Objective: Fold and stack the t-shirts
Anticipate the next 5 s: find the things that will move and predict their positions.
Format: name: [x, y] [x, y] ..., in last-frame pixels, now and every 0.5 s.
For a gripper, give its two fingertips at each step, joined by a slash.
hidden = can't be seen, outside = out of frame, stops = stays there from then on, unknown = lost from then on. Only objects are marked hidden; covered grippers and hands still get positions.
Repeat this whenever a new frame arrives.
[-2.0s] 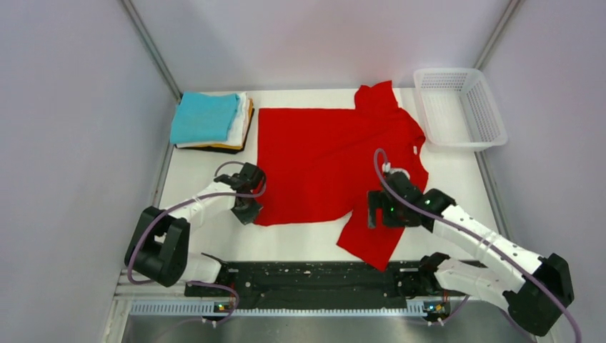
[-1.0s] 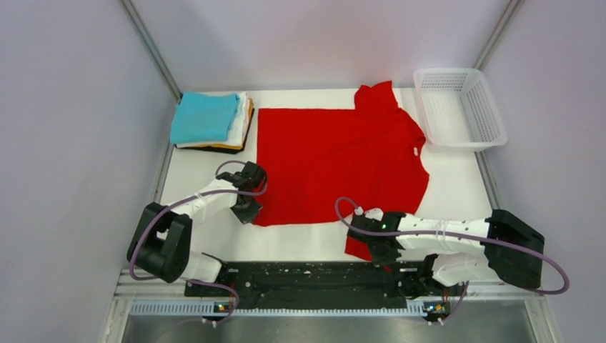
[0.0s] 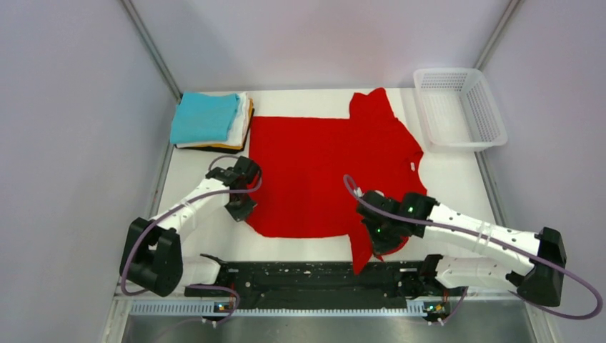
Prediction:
red t-shirt: [337, 177] [335, 166] [334, 160] [334, 156] [334, 155] [334, 154] [334, 154] [334, 154] [334, 154] [334, 158] [340, 186]
robot's left gripper: [245, 218]/[245, 218] [245, 193]/[245, 193] [243, 186]/[243, 186] [242, 174]/[242, 174] [242, 165]/[244, 163] [230, 169]/[247, 154] [255, 175]/[274, 162] [255, 186]/[274, 174] [254, 186]/[273, 174] [253, 190]/[271, 177] [255, 225]/[273, 210]
robot's right gripper: [376, 252]/[376, 252] [374, 196]/[374, 196] [380, 171]/[381, 171] [386, 154]/[386, 154] [386, 145]/[387, 145] [373, 136]/[397, 134] [350, 153]/[373, 155] [361, 123]/[385, 125] [364, 150]/[389, 151] [372, 187]/[398, 192] [379, 217]/[404, 227]

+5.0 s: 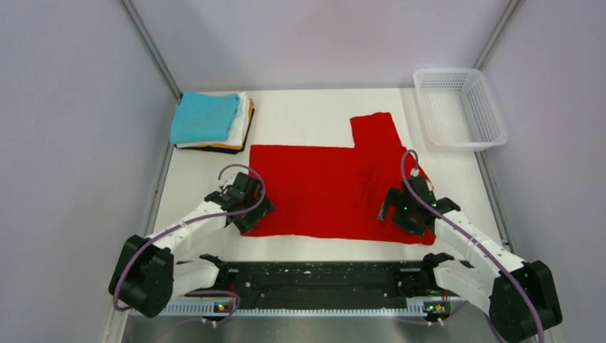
red t-shirt: [340, 188] [334, 202] [334, 202] [335, 202] stops
robot's left gripper: [255, 227]/[273, 212] [245, 253]/[264, 237] [238, 229]/[261, 213] [235, 197]/[259, 182] [232, 188]/[253, 174] [235, 172]/[250, 163] [240, 167]/[247, 163] [244, 170]/[245, 169] stops
robot's right gripper: [379, 218]/[404, 228] [383, 226]/[408, 240] [383, 221]/[409, 234] [366, 212]/[390, 220] [374, 216]/[397, 229] [370, 200]/[394, 210] [371, 201]/[396, 210] [371, 200]/[396, 208] [373, 169]/[399, 177] [355, 118]/[376, 120] [353, 123]/[367, 123]

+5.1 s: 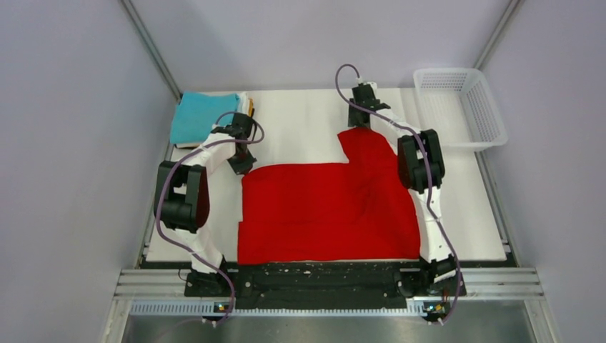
red t-shirt: [339, 205] [339, 205] [340, 207] [339, 215] [338, 223] [338, 226] [338, 226] [338, 226] [337, 227] [336, 229] [335, 219]
robot's left gripper: [245, 173]/[245, 173] [245, 174]/[245, 174] [247, 171]/[247, 171] [246, 186]/[246, 186] [242, 199]/[242, 199] [234, 211]/[244, 205] [239, 204]/[260, 190] [256, 216]/[277, 204] [252, 211]/[274, 200] stops
robot's right gripper: [355, 124]/[369, 124] [366, 128]/[366, 128] [378, 131]/[379, 131] [399, 152]/[399, 152] [409, 185]/[410, 185] [392, 216]/[406, 220] [372, 209]/[396, 215] [365, 225]/[390, 229] [345, 246]/[365, 242] [364, 224]/[390, 227] [379, 204]/[404, 215]

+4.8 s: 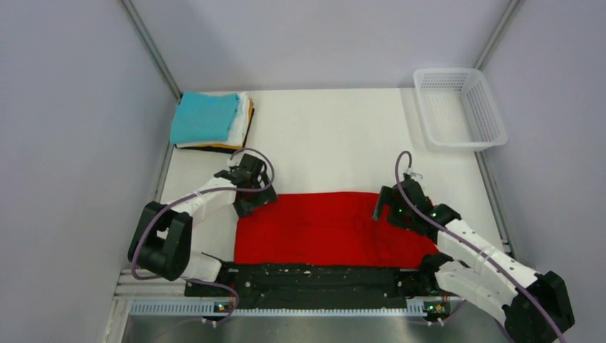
red t-shirt: [336, 229] [333, 207] [321, 189] [317, 184] stops
robot's left gripper: [252, 213]/[274, 202] [249, 212]/[269, 198] [265, 228]/[286, 213] [308, 228]/[333, 222] [276, 224]/[303, 215] [253, 224]/[278, 214] [252, 225]/[277, 215] [252, 225]/[277, 215] [252, 225]/[277, 216] [253, 225]/[278, 217] [254, 231]/[279, 222]
robot's right gripper: [374, 213]/[400, 221] [379, 173]/[401, 185] [335, 120]/[356, 124] [295, 126]/[313, 116] [302, 104]/[324, 94] [302, 128]/[322, 118] [308, 152]/[327, 142] [319, 161]/[339, 150] [328, 175]/[347, 163] [324, 162]/[344, 149] [314, 169]/[332, 159]

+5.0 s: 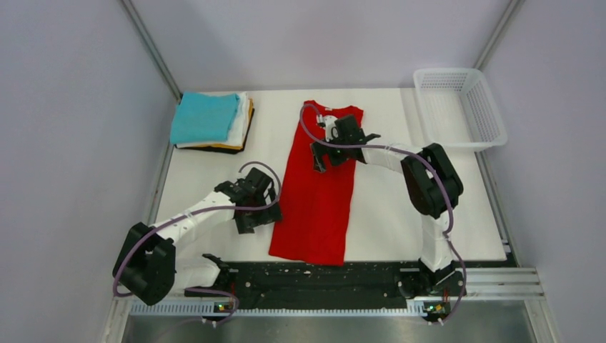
red t-shirt: [317, 184] [318, 185] [318, 185] [320, 184] [320, 184] [324, 174] [324, 165] [324, 160] stops
robot's left gripper: [254, 231]/[280, 222] [254, 231]/[279, 222] [256, 250]/[275, 242] [277, 257]/[282, 255] [280, 254]/[280, 254] [287, 231]/[287, 231] [293, 187]/[293, 187] [297, 168]/[297, 168] [299, 165]/[299, 165] [285, 152]/[308, 145] [264, 192]/[288, 183]
robot's right gripper: [314, 169]/[332, 159] [317, 166]/[336, 155] [314, 243]/[329, 223] [332, 272]/[341, 257] [336, 258]/[338, 256] [335, 243]/[337, 242] [344, 199]/[346, 198] [346, 180]/[348, 180] [347, 176]/[350, 175] [340, 160]/[366, 157] [332, 200]/[355, 190]

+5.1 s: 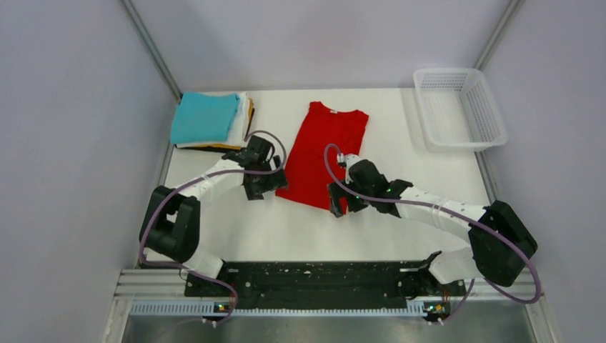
red t-shirt: [323, 158] [323, 158] [323, 160] [320, 166] [316, 174] [317, 200] [320, 189] [320, 184] [321, 180] stops
robot's left gripper: [264, 197]/[286, 188] [273, 193]/[281, 188] [279, 196]/[279, 196] [281, 206]/[281, 206] [276, 211]/[276, 211] [270, 224]/[270, 224] [276, 185]/[276, 185] [284, 150]/[284, 150] [292, 140]/[292, 140] [298, 141]/[300, 140] [281, 148]/[304, 142]
robot's right gripper: [331, 208]/[354, 198] [335, 210]/[360, 205] [337, 212]/[359, 207] [341, 222]/[352, 218] [343, 227]/[343, 227] [340, 245]/[340, 245] [349, 208]/[349, 208] [358, 179]/[358, 179] [358, 172]/[359, 172] [358, 163]/[363, 164] [358, 154]/[380, 159]

